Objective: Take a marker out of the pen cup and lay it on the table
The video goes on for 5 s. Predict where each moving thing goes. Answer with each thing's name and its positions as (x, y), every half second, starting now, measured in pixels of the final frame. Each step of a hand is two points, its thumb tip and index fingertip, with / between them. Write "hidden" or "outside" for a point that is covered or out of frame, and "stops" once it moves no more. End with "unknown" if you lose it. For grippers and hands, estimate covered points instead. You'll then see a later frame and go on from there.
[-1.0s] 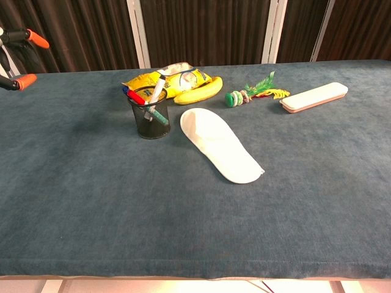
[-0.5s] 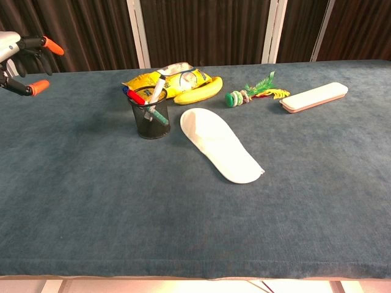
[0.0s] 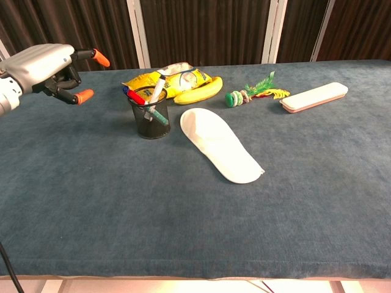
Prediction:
blue-capped whiteboard marker: (144, 106) (144, 106) (146, 105) (147, 105) (146, 101) (140, 71) (111, 54) (87, 97) (99, 127) (129, 140) (138, 149)
left robot hand: (93, 92)/(109, 65) (117, 93)/(128, 78) (127, 93)/(136, 80) (131, 93)/(137, 84) (131, 87)/(136, 79) (120, 59)/(125, 49) (88, 42)/(93, 31) (64, 82)/(72, 73) (73, 109)/(81, 101) (105, 123)/(113, 115) (109, 137)/(115, 130)

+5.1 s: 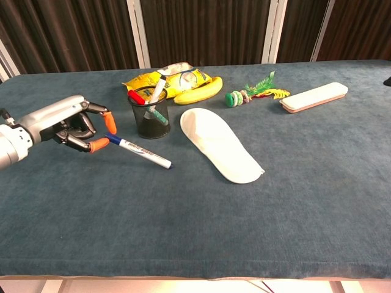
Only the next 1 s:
blue-capped whiteboard marker: (139, 151) (136, 161) (136, 161)
left robot hand: (108, 140)/(114, 133) (90, 145)/(103, 131) (54, 87)/(67, 56)

